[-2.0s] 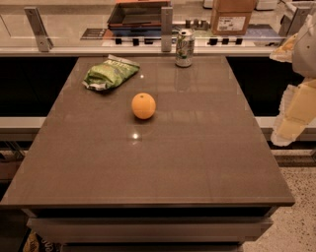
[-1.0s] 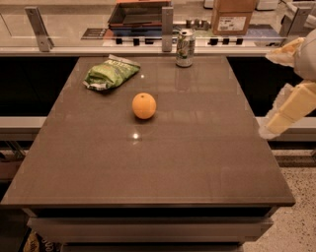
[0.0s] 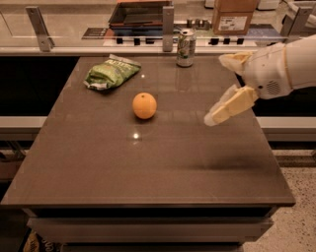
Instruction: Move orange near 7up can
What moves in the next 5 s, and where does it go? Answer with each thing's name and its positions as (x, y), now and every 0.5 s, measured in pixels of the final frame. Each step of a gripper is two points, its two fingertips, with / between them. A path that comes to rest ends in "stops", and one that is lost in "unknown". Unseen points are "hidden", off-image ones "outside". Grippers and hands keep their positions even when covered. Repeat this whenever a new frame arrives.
orange: (144, 106) (144, 106) (144, 106) (144, 106) (144, 106) (144, 106) (144, 106) (144, 106) (144, 106) (138, 110) (135, 111)
robot gripper: (208, 122)/(220, 59) (187, 127)/(201, 72) (180, 129)/(195, 76) (175, 126)/(190, 76) (168, 123)/(183, 75) (160, 124)/(175, 77) (152, 129)/(166, 84) (142, 134)/(157, 88) (132, 135)/(148, 89) (129, 125)/(139, 97) (127, 122)/(135, 100)

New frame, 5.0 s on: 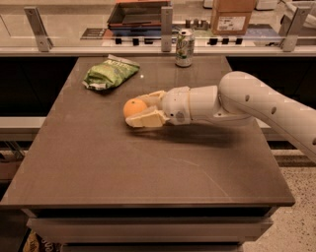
orange: (135, 111) (135, 111) (134, 112) (148, 101) (165, 91) (180, 81) (191, 73) (189, 74) (188, 72) (188, 67) (192, 61)
robot gripper: (127, 122)/(135, 100) (126, 121)/(134, 100) (125, 122)/(134, 100) (139, 110)/(150, 91) (155, 97)/(169, 82) (168, 87)/(186, 73) (178, 78)/(197, 65) (176, 79)/(195, 66) (176, 76)/(195, 64) (176, 71)/(195, 60) (180, 64)/(198, 54)

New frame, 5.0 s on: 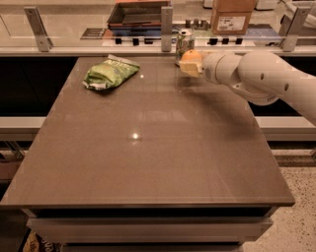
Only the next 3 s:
robot gripper: (180, 64)/(198, 54) (184, 63)/(202, 53) (187, 63)/(204, 55) (187, 65)/(204, 57) stops

